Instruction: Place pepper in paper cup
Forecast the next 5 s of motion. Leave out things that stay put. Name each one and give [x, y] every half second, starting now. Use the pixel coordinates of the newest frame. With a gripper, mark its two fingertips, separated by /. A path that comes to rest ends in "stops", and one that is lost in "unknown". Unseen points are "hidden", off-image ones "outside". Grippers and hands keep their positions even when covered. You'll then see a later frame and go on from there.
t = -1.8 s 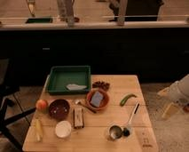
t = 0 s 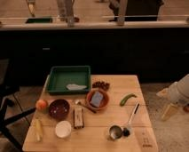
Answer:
robot's right gripper: [160, 118]/[157, 96] [156, 123]/[149, 99] [152, 126]/[142, 102] [146, 129]/[133, 104] [139, 133]/[125, 108] [134, 136]/[119, 111] [131, 132]/[118, 108] [140, 119]/[129, 97] [136, 114]/[127, 93] [132, 109]/[124, 89] [130, 106]/[123, 86]

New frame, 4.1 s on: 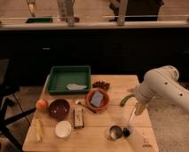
robot's right gripper: [135, 113]/[127, 92] [131, 108]/[123, 88] [131, 105]/[123, 86] [131, 101]/[125, 83] [127, 101]/[121, 82] [125, 101]/[118, 83] [120, 101]/[113, 84] [117, 101]/[109, 84] [114, 101]/[107, 84] [122, 102]/[115, 84] [125, 101]/[119, 83]

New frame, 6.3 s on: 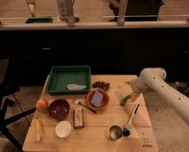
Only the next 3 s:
green chili pepper: [127, 99] [127, 99] [127, 100] [127, 101] [127, 102] [127, 103] [127, 103]
robot's right gripper: [130, 101]/[124, 83] [130, 102]/[124, 85] [131, 104]/[125, 87] [131, 106]/[125, 90] [131, 107]/[125, 91] [129, 106]/[125, 95] [128, 101]/[128, 99]

